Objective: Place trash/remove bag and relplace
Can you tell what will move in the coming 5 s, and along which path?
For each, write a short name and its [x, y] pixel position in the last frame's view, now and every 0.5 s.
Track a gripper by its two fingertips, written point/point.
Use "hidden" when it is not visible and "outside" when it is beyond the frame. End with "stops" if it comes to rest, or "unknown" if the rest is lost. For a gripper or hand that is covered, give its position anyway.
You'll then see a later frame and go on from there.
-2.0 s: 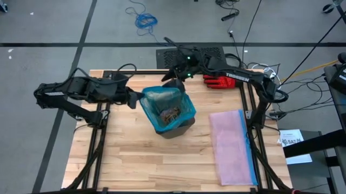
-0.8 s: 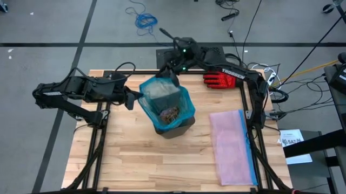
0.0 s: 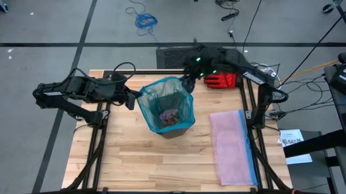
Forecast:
robot's left gripper: [142, 93]/[142, 93] [142, 92]/[142, 92] [137, 87]/[137, 87] stops
robot's right gripper: [180, 78]/[183, 73] [193, 77]/[196, 70] [183, 84]/[185, 79] [182, 81]/[182, 81] [192, 82]/[192, 81] [188, 94]/[189, 89] [188, 97]/[188, 96] [193, 90]/[193, 90] [183, 78]/[185, 73] [180, 82]/[182, 77] [180, 70]/[180, 70]

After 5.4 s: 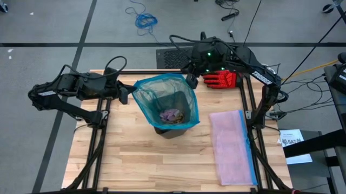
robot's left gripper: [137, 87]/[137, 87] [137, 87]/[137, 87] [140, 88]/[140, 88] [141, 83]/[142, 85] [141, 81]/[142, 85] [137, 75]/[138, 79] [134, 65]/[137, 68] [138, 64]/[140, 67] [137, 65]/[140, 68] [138, 67]/[140, 69] [141, 68]/[144, 71]
robot's right gripper: [181, 71]/[181, 71] [183, 80]/[185, 75] [184, 75]/[184, 75] [184, 75]/[184, 75] [184, 77]/[184, 77] [187, 78]/[187, 78] [184, 81]/[186, 77] [183, 81]/[185, 76] [180, 82]/[182, 78] stops

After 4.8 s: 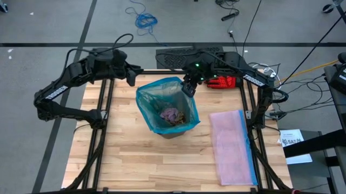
blue trash bag: [168, 106] [167, 106] [160, 108] [159, 109] [158, 110] [158, 113] [160, 115] [163, 117] stops
robot's left gripper: [141, 68]/[143, 70] [141, 68]/[144, 70] [141, 68]/[144, 70] [146, 69]/[149, 71] [161, 74]/[161, 74] [171, 87]/[168, 90] [178, 90]/[173, 95] [181, 96]/[177, 100] [181, 94]/[178, 98] [181, 94]/[178, 98] [179, 90]/[176, 94]
robot's right gripper: [181, 84]/[183, 79] [178, 80]/[178, 80] [174, 79]/[174, 79] [174, 75]/[174, 75] [173, 80]/[173, 80] [172, 86]/[172, 86] [171, 85]/[171, 85] [171, 86]/[171, 86] [180, 95]/[180, 88] [181, 92]/[181, 92] [178, 87]/[178, 87]

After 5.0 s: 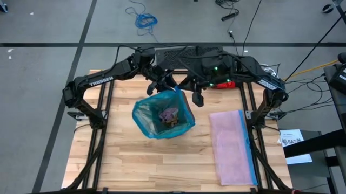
robot's left gripper: [179, 90]/[176, 94] [183, 93]/[179, 99] [181, 98]/[181, 98] [179, 99]/[179, 99] [179, 99]/[179, 99] [179, 95]/[179, 96] [180, 93]/[179, 95] [180, 93]/[179, 95] [178, 95]/[178, 95] [176, 100]/[176, 100] [178, 97]/[178, 97]
robot's right gripper: [178, 87]/[178, 87] [176, 86]/[176, 86] [175, 82]/[175, 82] [181, 76]/[181, 75] [179, 84]/[182, 76] [170, 87]/[171, 83] [168, 82]/[168, 82] [168, 78]/[168, 78] [173, 73]/[173, 73] stops

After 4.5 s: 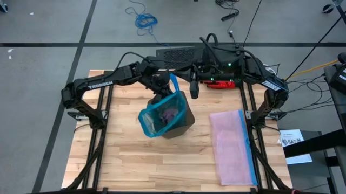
blue trash bag: [164, 112] [163, 112] [165, 114] [165, 114] [165, 114] [165, 114] [165, 114] [165, 113] [163, 107] [157, 103] [156, 104]
robot's left gripper: [176, 100]/[176, 100] [178, 97]/[178, 97] [180, 89]/[179, 93] [176, 80]/[175, 84] [176, 83]/[174, 88] [179, 82]/[177, 87] [185, 81]/[183, 85] [188, 85]/[187, 88] [182, 72]/[182, 72] [169, 65]/[169, 65] [166, 70]/[166, 70]
robot's right gripper: [173, 72]/[173, 72] [174, 71]/[174, 71] [174, 72]/[174, 72] [174, 72]/[174, 72] [174, 70]/[174, 70] [174, 71]/[174, 71] [173, 72]/[173, 71] [174, 77]/[175, 72] [182, 104]/[182, 99] [165, 119]/[165, 114] [164, 125]/[164, 120]

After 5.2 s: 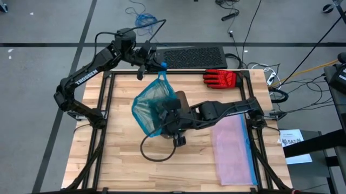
robot's right gripper: [164, 127]/[164, 122] [162, 122]/[162, 122] [177, 111]/[177, 111] [162, 127]/[164, 119] [155, 139]/[155, 131] [156, 131]/[156, 131] [155, 133]/[155, 129] [155, 137]/[154, 128] [156, 133]/[156, 133] [153, 125]/[153, 125] [157, 117]/[157, 117]

